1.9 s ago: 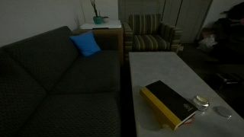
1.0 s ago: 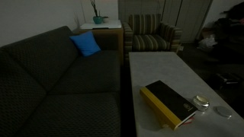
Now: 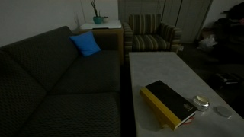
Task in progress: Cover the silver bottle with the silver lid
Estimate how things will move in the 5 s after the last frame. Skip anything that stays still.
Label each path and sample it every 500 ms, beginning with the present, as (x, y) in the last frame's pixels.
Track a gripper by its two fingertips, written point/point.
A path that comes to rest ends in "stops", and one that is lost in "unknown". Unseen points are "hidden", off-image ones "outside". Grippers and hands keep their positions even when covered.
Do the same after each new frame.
gripper: outside outside outside outside outside outside outside outside outside outside outside/(240, 121)

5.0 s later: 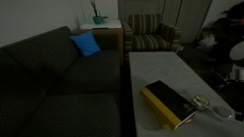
gripper: outside/(240, 121) (242, 117)/(233, 119) (236, 116)/(226, 118) (236, 114)/(226, 117) (233, 112)/(223, 114) (231, 112)/(221, 114) (231, 111)/(218, 111) (232, 113)/(217, 110) (232, 112)/(215, 109) (227, 111)/(207, 106) (227, 112)/(207, 106)

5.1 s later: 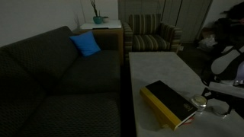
silver lid: (220, 111) (220, 111) (219, 111) (218, 111) (217, 110) (217, 110) (217, 110) (219, 111) (226, 114) (234, 113) (239, 112)
gripper: (227, 112)/(207, 106) (227, 113)/(207, 106) (228, 113)/(208, 106) (229, 114)/(209, 107) (223, 112)/(209, 107) (223, 112)/(210, 107) (223, 112)/(210, 107) (225, 112)/(210, 107) (234, 115)/(218, 110) (242, 114)/(225, 108) outside/(229, 110)

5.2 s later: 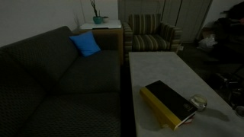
silver lid: (241, 112) (242, 95) (235, 87) (223, 89) (212, 90) (209, 93) (213, 96) (214, 96) (209, 94) (205, 91) (202, 91)
gripper: outside/(234, 109) outside/(235, 91) (242, 83)/(226, 85) (228, 78)/(216, 82) (209, 82)/(201, 88) (209, 91)/(202, 96) (214, 92)/(206, 96) (214, 92)/(206, 96) (216, 90)/(208, 96) (206, 84)/(202, 91) (196, 85)/(195, 93)

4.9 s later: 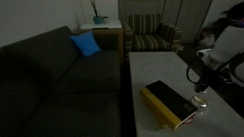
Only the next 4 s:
silver lid: (201, 89) (204, 96) (203, 98) (201, 98) (199, 99) stops
gripper: (198, 83)/(196, 91) (200, 90)/(199, 97) (204, 92)/(201, 99) (200, 91)/(196, 97) (199, 94)/(196, 100) (200, 96)/(196, 101) (201, 95)/(195, 102) (201, 94)/(194, 101) (203, 93)/(195, 101)

